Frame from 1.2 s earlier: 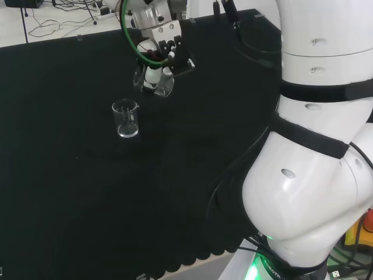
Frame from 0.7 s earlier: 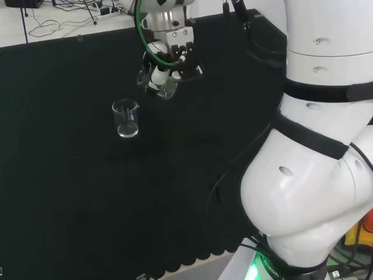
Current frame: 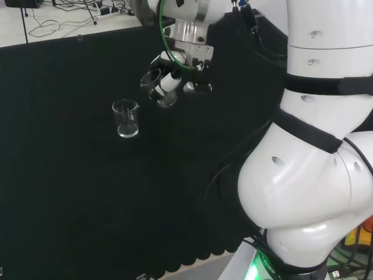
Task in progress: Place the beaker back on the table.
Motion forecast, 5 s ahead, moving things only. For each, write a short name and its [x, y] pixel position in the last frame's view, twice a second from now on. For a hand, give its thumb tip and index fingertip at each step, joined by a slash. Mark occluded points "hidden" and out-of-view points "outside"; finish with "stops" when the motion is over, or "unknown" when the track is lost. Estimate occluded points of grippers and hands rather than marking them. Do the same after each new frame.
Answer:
clear glass beaker: [159, 88] [157, 100] [155, 99] [156, 99] [159, 99] [161, 101] stops
five-fingered robot hand: [153, 97]/[150, 75] [153, 108]/[151, 85] [151, 106]/[150, 84] [153, 106]/[152, 85] [155, 106]/[154, 86] [157, 107]/[156, 87] [155, 108]/[155, 88] [157, 111]/[156, 89] [159, 111]/[156, 88] [163, 106]/[156, 82] [163, 102]/[156, 79]

